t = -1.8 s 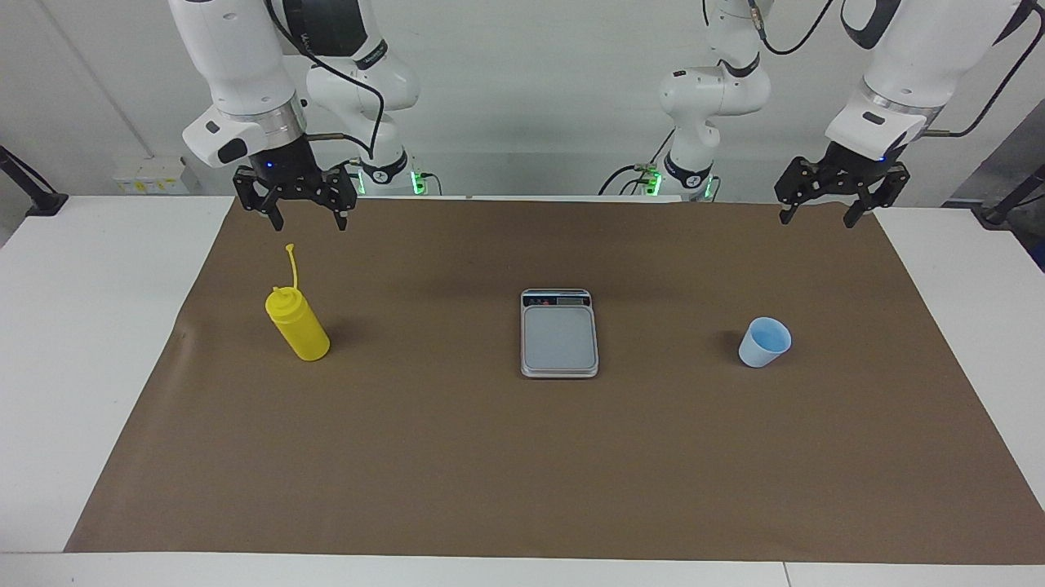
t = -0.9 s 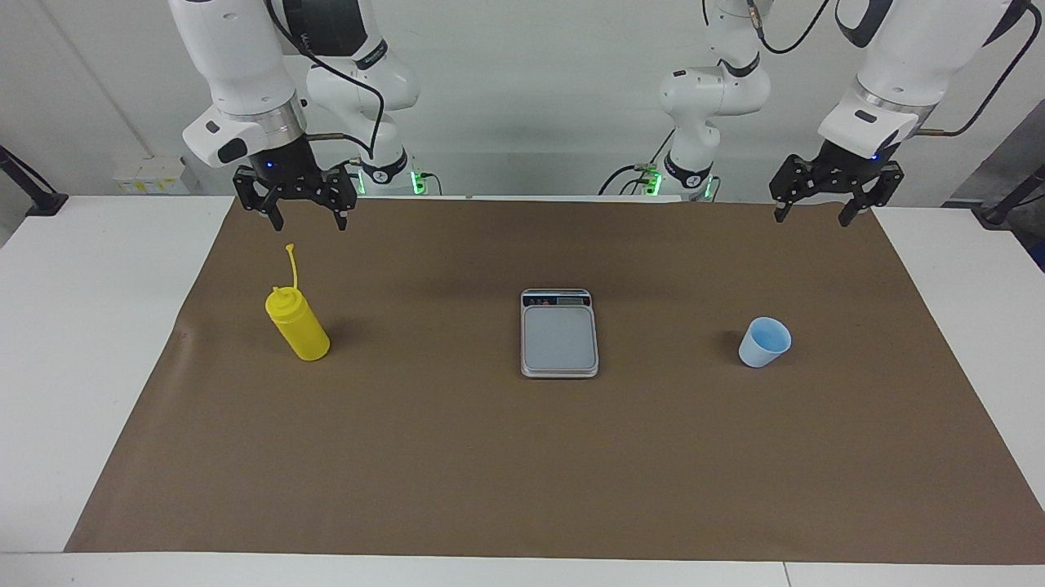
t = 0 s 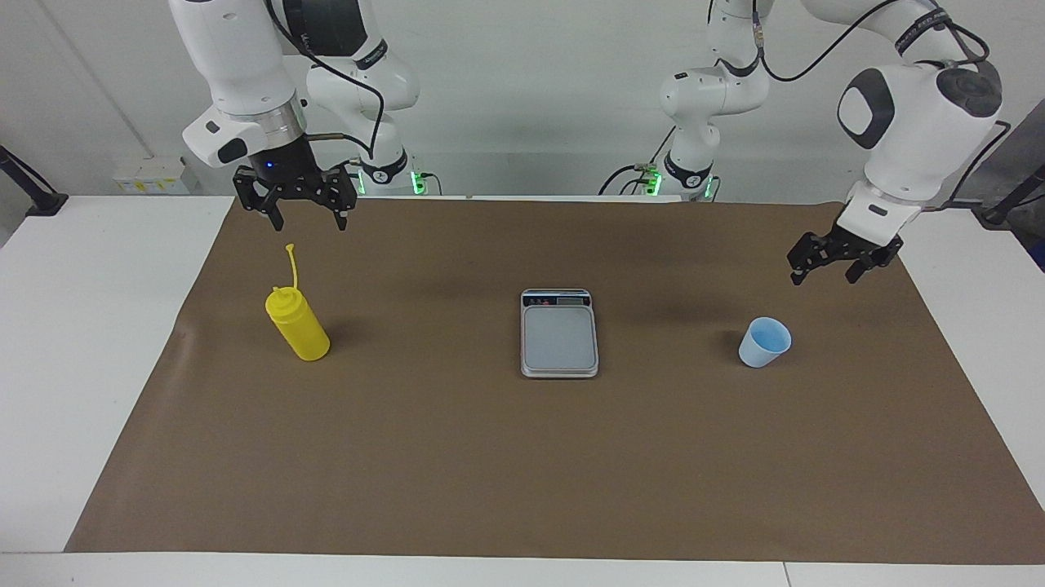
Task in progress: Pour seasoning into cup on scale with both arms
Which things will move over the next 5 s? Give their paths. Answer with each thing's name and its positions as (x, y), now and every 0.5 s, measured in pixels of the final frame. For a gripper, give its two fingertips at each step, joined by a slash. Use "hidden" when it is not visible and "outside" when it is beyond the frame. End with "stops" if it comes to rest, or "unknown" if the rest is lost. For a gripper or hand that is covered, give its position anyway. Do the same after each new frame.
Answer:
light blue cup: (764, 342) (764, 342) (764, 342) (764, 342) (769, 340) (777, 321) (727, 288) (638, 271) (591, 291) (562, 313) (558, 323)
robot's left gripper: (802, 277)/(854, 275) (786, 312)/(830, 306) (774, 334)/(812, 322) (765, 338)/(801, 326) (774, 337)/(784, 334) (804, 322)/(806, 322) (757, 280)/(759, 280) (655, 269)/(657, 269) (608, 292)/(610, 292) (575, 313)/(576, 313) (576, 322)/(578, 322)

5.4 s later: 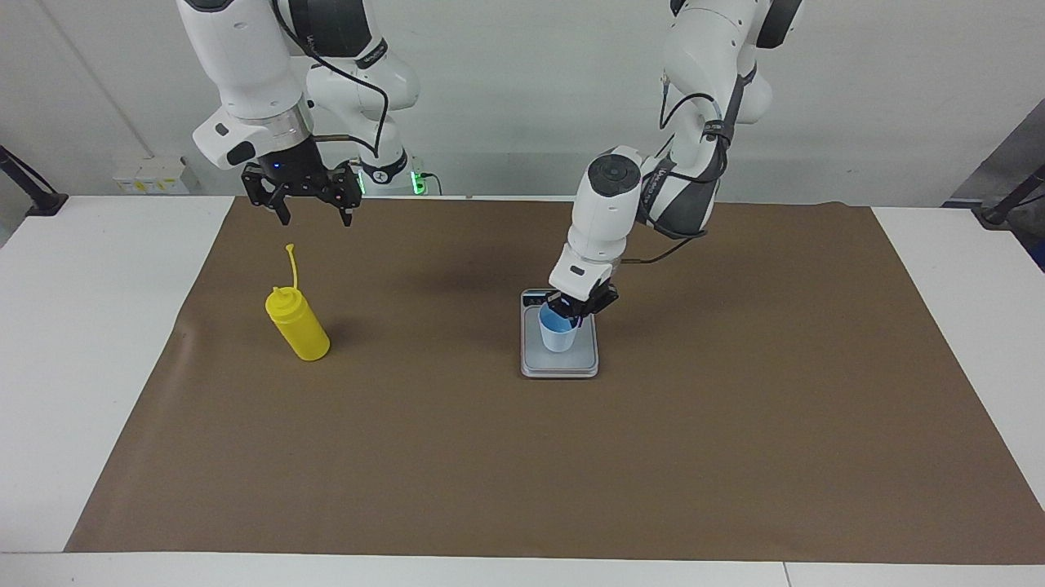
robot's left gripper: (575, 325)/(577, 325) (575, 327)/(577, 326) (570, 329)/(587, 327) (589, 321)/(637, 316) (674, 295)/(728, 293) (752, 263)/(810, 265) (792, 247)/(852, 252) (801, 221)/(861, 226) stops
robot's right gripper: (288, 221)/(345, 222) (288, 221)/(345, 222) (287, 220)/(344, 222) (269, 221)/(326, 223) (221, 242)/(277, 233) (214, 276)/(261, 251) (236, 307)/(273, 275) (258, 317)/(292, 283) (270, 324)/(304, 289) (285, 339)/(318, 303) (298, 351)/(329, 315)

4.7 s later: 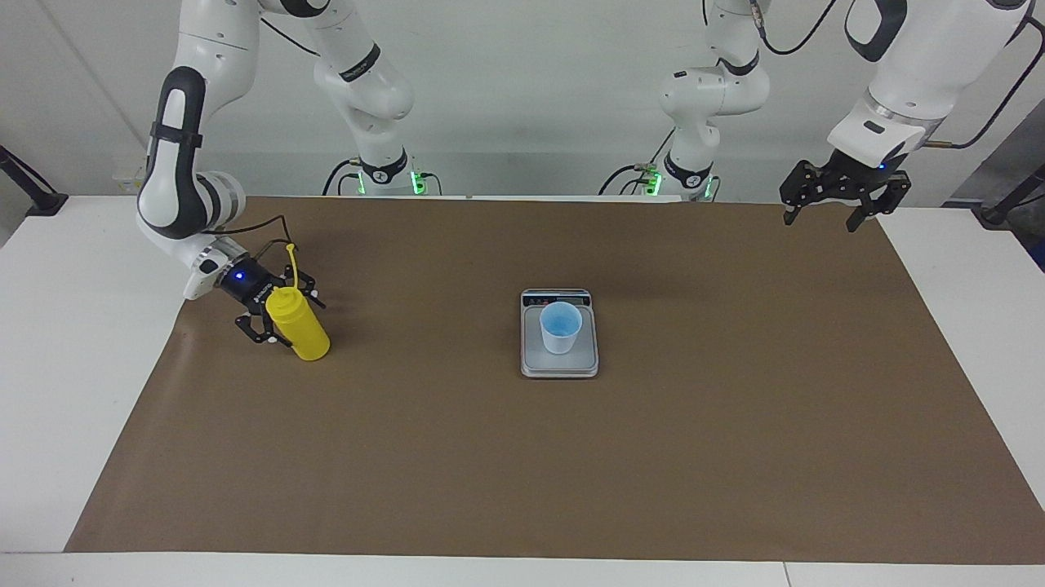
yellow squeeze bottle: (297, 321) (302, 323) (294, 326) (289, 319) (320, 294) (375, 289) (433, 292) (468, 301) (489, 313) (484, 320) (481, 327)
robot's right gripper: (293, 346)/(325, 311) (301, 350)/(329, 318) (300, 351)/(319, 330) (296, 347)/(315, 324) (325, 322)/(344, 299) (378, 319)/(397, 296) (427, 320)/(444, 299) (467, 326)/(476, 308) (491, 335)/(492, 318) (487, 342)/(483, 328) (477, 351)/(470, 337)

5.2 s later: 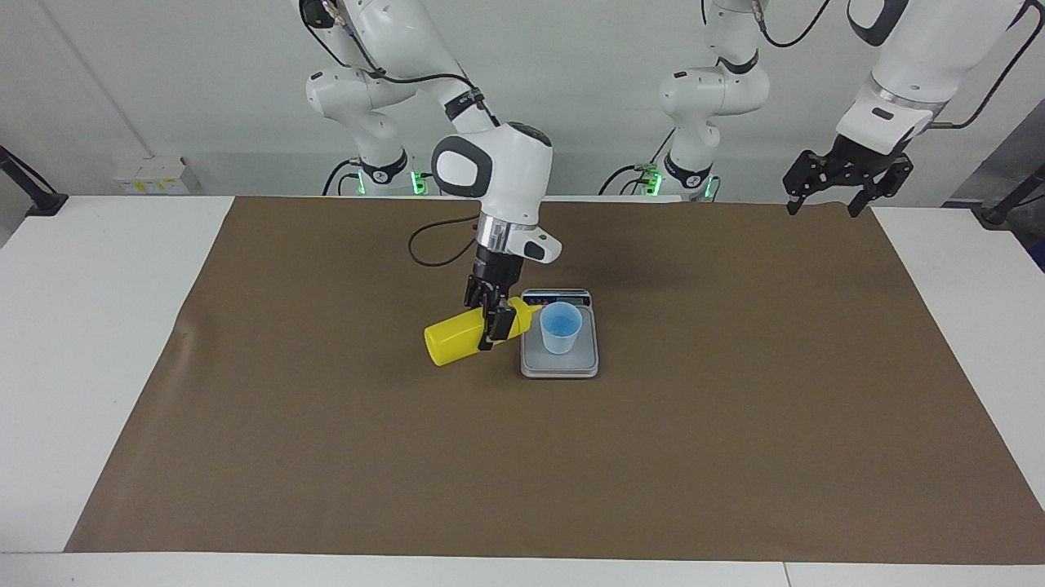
yellow squeeze bottle: (480, 329) (496, 328) (491, 326) (488, 324) (485, 323) (480, 318) (476, 297) (444, 275) (403, 275) (363, 290) (345, 307)
robot's right gripper: (484, 352)/(475, 339) (500, 350)/(488, 337) (490, 348)/(479, 335) (490, 346)/(480, 333) (490, 346)/(480, 333) (480, 342)/(472, 329) (474, 323)/(473, 309) (440, 299)/(447, 283) (404, 297)/(414, 278) (366, 318)/(379, 298) (352, 335)/(370, 316)

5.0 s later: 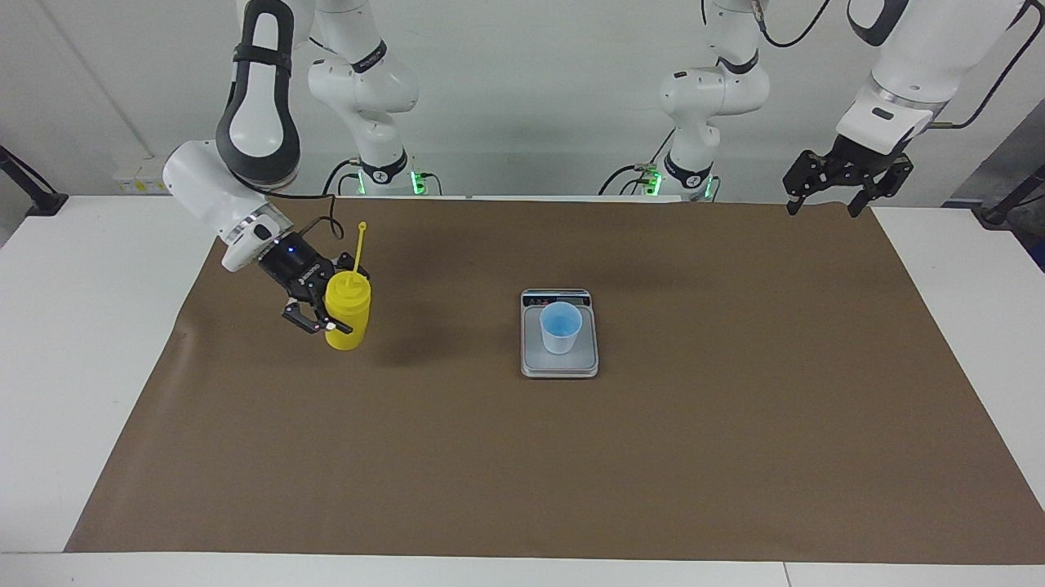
yellow squeeze bottle: (346, 307) (331, 314) stops
robot's right gripper: (353, 334)/(370, 315) (329, 340)/(349, 323) (325, 344)/(345, 329) (325, 345)/(345, 330) (316, 347)/(352, 322) (308, 345)/(349, 318) (303, 334)/(340, 307) (280, 329)/(314, 301) (244, 330)/(281, 300) (233, 321)/(274, 288) (254, 300)/(300, 267)

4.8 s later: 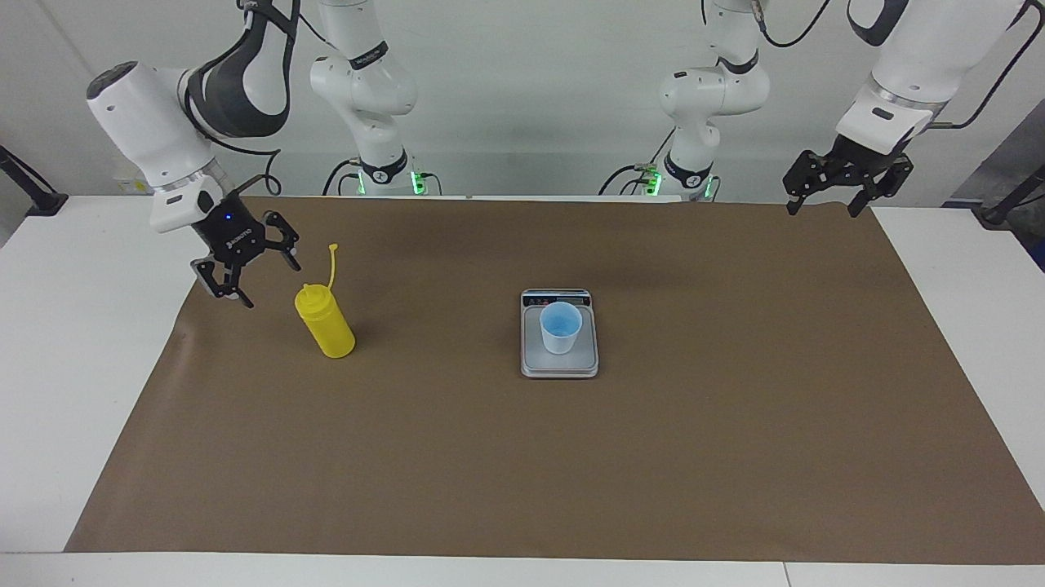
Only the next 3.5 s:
robot's right gripper: (250, 305)/(294, 272) (266, 289)/(317, 261) (288, 263)/(345, 250) (294, 236)/(355, 234) (269, 212)/(332, 211) (267, 214)/(329, 213) (276, 223)/(335, 223) (279, 222)/(338, 222)

